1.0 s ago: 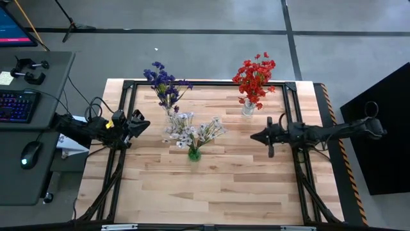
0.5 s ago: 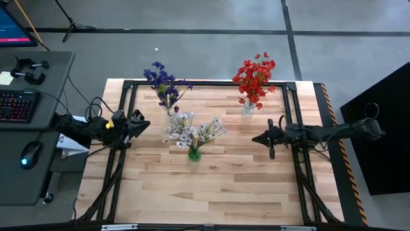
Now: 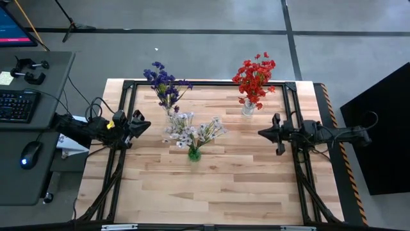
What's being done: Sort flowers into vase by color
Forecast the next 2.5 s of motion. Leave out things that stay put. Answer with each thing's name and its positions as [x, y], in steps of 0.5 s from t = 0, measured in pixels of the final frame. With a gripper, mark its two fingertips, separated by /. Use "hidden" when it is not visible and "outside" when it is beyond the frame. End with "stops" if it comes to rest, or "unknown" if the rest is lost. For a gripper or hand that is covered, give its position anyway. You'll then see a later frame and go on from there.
robot's left gripper: [151, 124]/[150, 124] [151, 125]/[151, 125] [151, 125]/[151, 125] [160, 125]/[160, 126] stops

